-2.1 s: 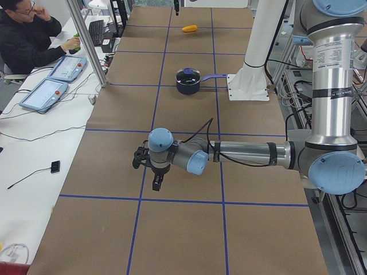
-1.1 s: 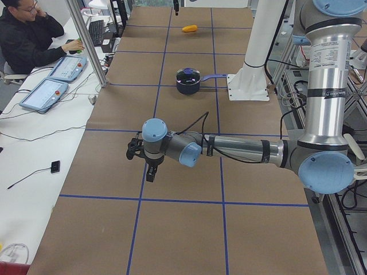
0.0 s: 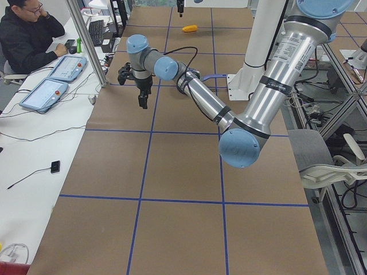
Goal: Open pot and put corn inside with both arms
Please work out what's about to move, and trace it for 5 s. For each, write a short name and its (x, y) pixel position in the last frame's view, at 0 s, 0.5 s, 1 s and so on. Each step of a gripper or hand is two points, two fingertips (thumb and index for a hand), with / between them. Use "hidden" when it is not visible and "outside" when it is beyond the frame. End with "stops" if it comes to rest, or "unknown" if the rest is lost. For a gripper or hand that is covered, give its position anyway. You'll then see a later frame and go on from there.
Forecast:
robot's left gripper: (145, 108)/(149, 95) (152, 97)/(154, 85) (161, 87)/(162, 76) (169, 78)/(170, 68) (175, 75)/(175, 66) (175, 75)/(176, 65) (175, 75)/(176, 65) (175, 75)/(176, 66) (175, 76)/(176, 66) (175, 74)/(176, 65) (177, 71)/(178, 62)
robot's right gripper: (181, 17)/(179, 12) (183, 18)/(181, 14) (186, 21)/(184, 16) (189, 24)/(186, 19) (190, 26)/(187, 22) (192, 28)/(189, 23) (193, 29)/(189, 24) (193, 30)/(190, 27) (191, 30)/(190, 28) (189, 30)/(187, 28) (185, 31)/(183, 29)

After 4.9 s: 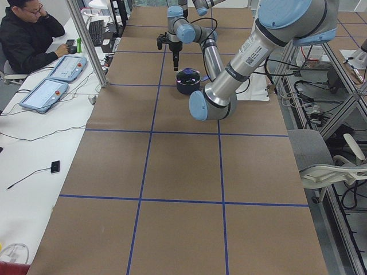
glass lid with blue knob: (188, 75) (188, 75) (188, 75) (188, 75) (188, 75) (188, 75) (187, 74) (184, 74) (180, 79) (176, 88) (172, 99)
human hand on the left: (41, 12)/(40, 7) (38, 11)/(36, 6) (36, 10)/(33, 5) (40, 38)/(43, 35) (42, 50)/(47, 48) stops
robot's left gripper: (176, 71)/(176, 62) (180, 72)/(181, 63) (182, 74)/(183, 65) (185, 75)/(186, 67) (188, 76)/(189, 68) (189, 76)/(190, 69) (187, 74)/(188, 68) (185, 73)/(186, 66) (180, 78)/(181, 71) (175, 87)/(178, 80) (171, 97)/(175, 90)
robot's right gripper: (186, 31)/(184, 29) (183, 30)/(182, 28) (182, 30)/(180, 28) (181, 30)/(180, 28) (181, 30)/(180, 29) (181, 30)/(180, 29) (180, 31)/(178, 29) (179, 35)/(177, 34) (180, 47)/(178, 45) (182, 56)/(181, 54) (187, 64)/(186, 63)

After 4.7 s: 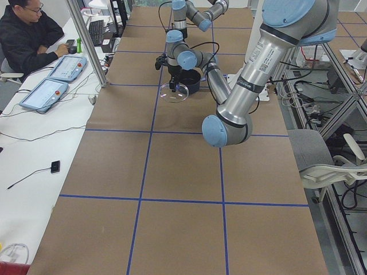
glass lid with blue knob: (174, 92) (171, 105) (169, 119) (170, 137) (170, 142) (170, 148) stops
robot's left gripper: (174, 92)/(177, 84) (170, 101)/(173, 94) (168, 120)/(172, 112) (169, 139)/(174, 130) (169, 146)/(174, 137) (168, 145)/(174, 133) (155, 152)/(161, 137) (152, 171)/(158, 154) (155, 179)/(162, 162) (157, 181)/(163, 164) (158, 184)/(163, 166)
robot's right gripper: (184, 59)/(183, 57) (189, 68)/(187, 67) (192, 71)/(189, 68) (189, 69)/(186, 65) (184, 66)/(182, 63) (183, 65)/(181, 62) (174, 57)/(171, 54) (165, 44)/(164, 40) (164, 26)/(164, 20) (170, 14)/(170, 8) (179, 10)/(179, 5)

